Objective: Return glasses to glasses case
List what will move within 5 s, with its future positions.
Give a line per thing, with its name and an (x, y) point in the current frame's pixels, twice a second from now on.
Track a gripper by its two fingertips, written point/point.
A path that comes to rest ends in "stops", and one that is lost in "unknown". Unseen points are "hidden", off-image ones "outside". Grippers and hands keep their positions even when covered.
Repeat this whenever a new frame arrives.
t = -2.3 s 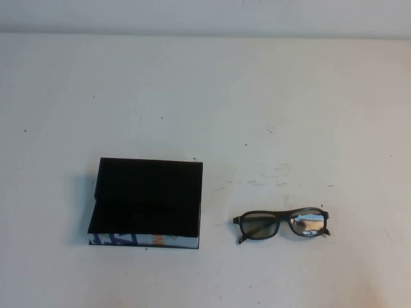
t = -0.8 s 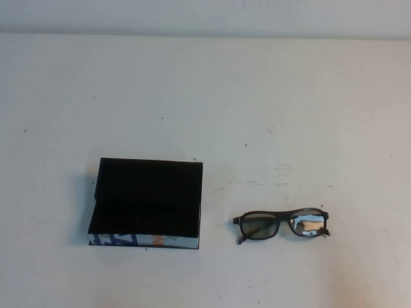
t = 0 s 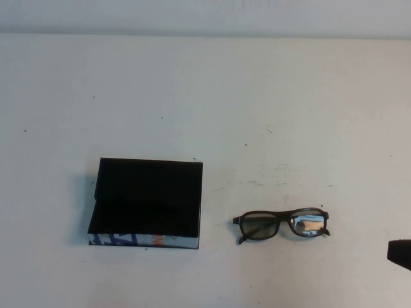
dark-framed glasses: (281, 225) (281, 225) (281, 225) (281, 225) (281, 225) (281, 225) (284, 229) (282, 229) (251, 215) (165, 213) (150, 218)
robot's right gripper: (398, 251)/(398, 251) (331, 239)/(331, 239) (292, 234)/(293, 225) (292, 222)/(290, 200) (288, 228)/(283, 206) (287, 235)/(282, 214) (284, 235)/(281, 221) (291, 235)/(289, 228) (240, 197)/(240, 194) (147, 207)/(148, 204) (149, 220)/(149, 216)

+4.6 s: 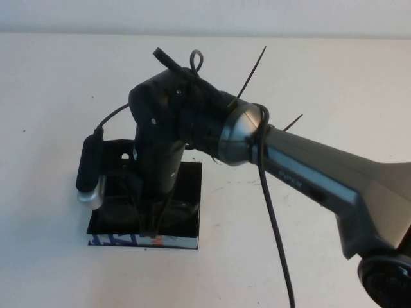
dark-framed glasses: (148, 213) (151, 219) stops
robot's left gripper: outside outside outside outside outside outside outside outside outside (49, 249)/(49, 249) (142, 253)/(142, 253)
robot's right gripper: (145, 212)/(145, 209) (149, 221)/(149, 218) (145, 223)/(145, 220) (145, 224)/(145, 221) (146, 229)/(147, 209) (148, 195)/(153, 176) (220, 122)/(220, 122) (210, 115)/(210, 115) (210, 116)/(210, 116) (210, 119)/(210, 119) (212, 123)/(212, 123)

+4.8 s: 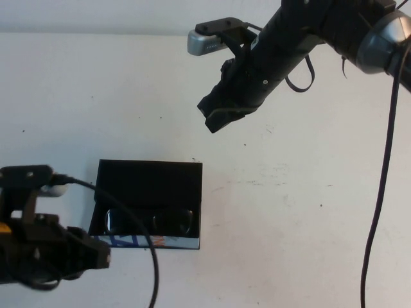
black glasses case with patterned side: (148, 204) (148, 204) (148, 204) (148, 204) (148, 204) (147, 203) (147, 205) (145, 223) stops
robot's left gripper: (112, 248)/(112, 248) (163, 263)/(163, 263) (163, 253)/(163, 253) (167, 254)/(167, 254) (167, 254)/(167, 254) (166, 253)/(166, 253) (166, 253)/(166, 253) (165, 246)/(165, 246) (127, 242)/(127, 242) (53, 188)/(53, 188) outside
robot's right gripper: (212, 125)/(212, 125) (201, 118)/(201, 118) (182, 136)/(182, 136) (175, 153)/(175, 153) (174, 163)/(174, 163) (164, 154)/(164, 154) (165, 163)/(165, 163) (162, 202)/(162, 202) (169, 226)/(169, 226) (172, 213)/(172, 213) (246, 171)/(246, 171)

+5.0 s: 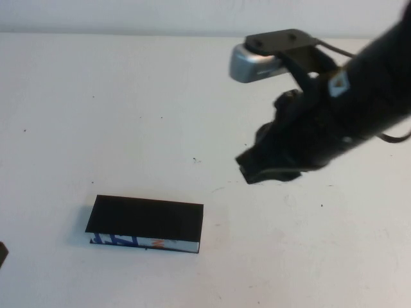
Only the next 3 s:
robot's left gripper: outside (27, 278)/(27, 278) (31, 283)/(31, 283) (31, 283)/(31, 283) (31, 283)/(31, 283) (31, 283)/(31, 283) (1, 262)/(1, 262)
robot's right gripper: (246, 171)/(246, 171) (370, 261)/(370, 261) outside outside outside stops

